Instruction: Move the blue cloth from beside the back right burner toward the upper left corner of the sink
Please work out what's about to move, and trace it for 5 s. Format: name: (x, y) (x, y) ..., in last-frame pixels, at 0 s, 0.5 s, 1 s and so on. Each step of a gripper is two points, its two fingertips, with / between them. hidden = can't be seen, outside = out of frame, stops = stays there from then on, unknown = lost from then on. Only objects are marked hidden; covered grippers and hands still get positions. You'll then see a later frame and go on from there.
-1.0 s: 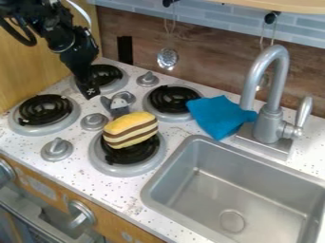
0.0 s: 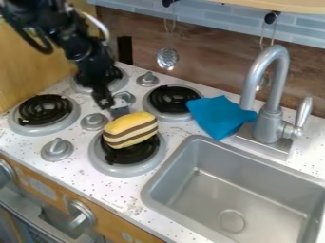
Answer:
blue cloth: (220, 116) (220, 116) (220, 116) (220, 116) (220, 116) (220, 117) (218, 119) (209, 126) (206, 126) (204, 126) (201, 126)
black robot gripper: (108, 109)/(111, 105) (150, 104)/(154, 101) (181, 103)/(185, 99) (204, 110)/(209, 107) (216, 117)/(222, 114) (213, 124)/(219, 122) (212, 127)/(218, 125) (204, 136)/(211, 134) (201, 135)/(207, 133) (197, 134)/(203, 132) (193, 133)/(199, 131)

